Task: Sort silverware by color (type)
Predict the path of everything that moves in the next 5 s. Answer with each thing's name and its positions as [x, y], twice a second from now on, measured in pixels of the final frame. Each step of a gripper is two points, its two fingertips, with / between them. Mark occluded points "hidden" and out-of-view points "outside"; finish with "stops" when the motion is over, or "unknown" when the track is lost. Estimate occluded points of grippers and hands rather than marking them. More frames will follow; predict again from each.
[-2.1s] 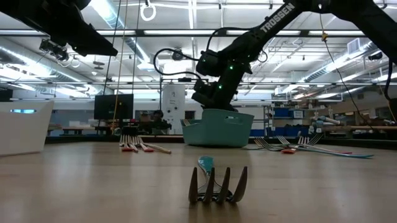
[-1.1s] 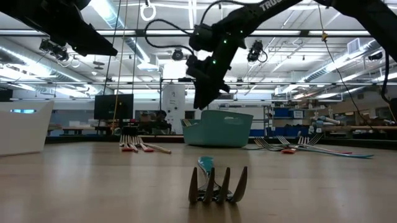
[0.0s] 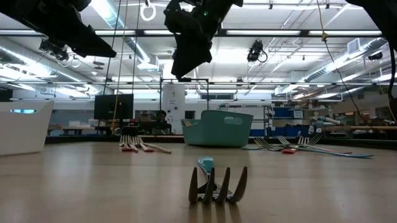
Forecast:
robot's right gripper: [174, 73]/[178, 76] [186, 74]/[188, 78] [223, 85]/[221, 86] [230, 95]/[227, 95] [238, 96]/[234, 96] [254, 91]/[250, 91] [269, 94]/[268, 94] [271, 112]/[269, 110] [270, 121]/[267, 120] [274, 136]/[271, 135] [269, 137]/[266, 135]

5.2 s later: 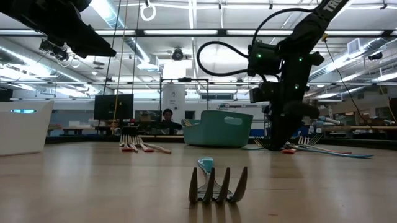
teal-handled fork: [283, 144] [286, 144] [269, 129] [245, 103] [239, 87] [236, 79] [226, 60] [225, 43] [231, 29] [242, 30] [261, 38]
robot's right gripper: [276, 149]/[273, 147] [276, 149]/[275, 149] [255, 129]/[255, 129] [232, 102]/[232, 102] [222, 85]/[222, 85] [219, 77]/[219, 77] [207, 55]/[208, 55] [207, 39]/[207, 40] [212, 24]/[212, 25] [221, 27]/[221, 28] [238, 39]/[239, 40]

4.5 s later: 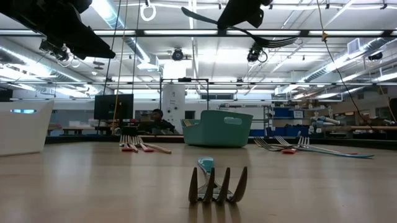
teal-handled fork: [241, 30] [259, 37] [280, 43] [306, 43] [328, 40] [347, 36] [366, 33] [376, 38] [384, 46] [392, 53] hidden
robot's left gripper: [114, 55]/[109, 49] [114, 55]/[109, 49] [114, 55]/[109, 49] [116, 53]/[110, 48] [126, 31]/[121, 28] [134, 20]/[131, 19] [139, 22]/[139, 21] [142, 9]/[141, 6] outside stops
robot's right gripper: [220, 27]/[220, 28] [236, 38]/[237, 39] [258, 46]/[258, 47] [281, 48]/[280, 49] [305, 47]/[304, 48] [327, 42]/[327, 43] [353, 42]/[352, 44] [390, 36]/[389, 38] outside outside outside

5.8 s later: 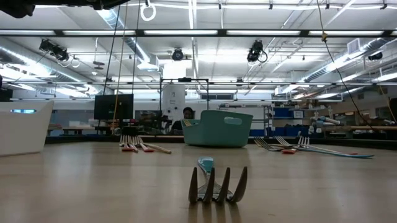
robot's left gripper: outside outside outside outside outside [142, 20]/[139, 17] [147, 11]/[143, 4] [146, 10]/[142, 1] [143, 23]/[139, 15] [144, 18]/[139, 8] [153, 42]/[152, 35]
robot's right gripper: outside outside outside outside outside outside [372, 39]/[368, 46] [338, 49]/[339, 53] [303, 53]/[306, 57] [279, 52]/[285, 55] [263, 43]/[268, 46]

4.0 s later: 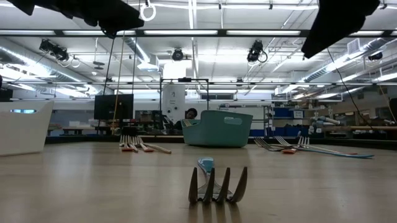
robot's left gripper: [143, 23]/[139, 15] [144, 18]/[139, 8] [153, 42]/[152, 35] [159, 87]/[164, 85] [158, 91]/[160, 85] [158, 97]/[158, 94] [140, 133]/[132, 132] [137, 137]/[124, 137] [137, 143]/[123, 144] [132, 147]/[125, 147] [127, 145]/[121, 146]
robot's right gripper: [303, 53]/[306, 57] [279, 52]/[285, 55] [263, 43]/[268, 46] [248, 59]/[255, 59] [257, 46]/[263, 44] [274, 54]/[279, 51] [276, 51]/[281, 49] stops

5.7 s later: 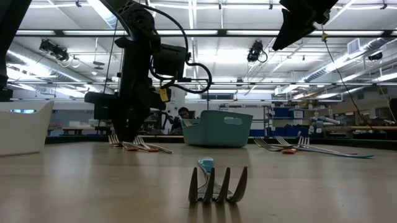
red-handled fork: [123, 145] [123, 145] [124, 145] [124, 145] [125, 145] [125, 145] [126, 145] [129, 145] [132, 145] stops
wooden-handled fork: [130, 144] [130, 144] [131, 144] [131, 144] [133, 144] [134, 144] [135, 145] [138, 145] [142, 145] stops
red-handled fork: [145, 145] [145, 145] [145, 145] [146, 145] [150, 145] [150, 145] [150, 145] [151, 145] [154, 145] stops
wooden-handled fork: [153, 146] [153, 146] [153, 146] [155, 146] [160, 146] [161, 146] [161, 146] [162, 146] [165, 146] stops
robot's left gripper: [131, 140]/[121, 141] [130, 139]/[120, 140] [127, 141]/[121, 142] [124, 141]/[122, 142] [125, 141]/[124, 141] [125, 140]/[118, 141] [129, 141]/[124, 142] [138, 143]/[134, 144] [146, 144]/[142, 145] [147, 154]/[139, 156] [143, 147]/[142, 148]

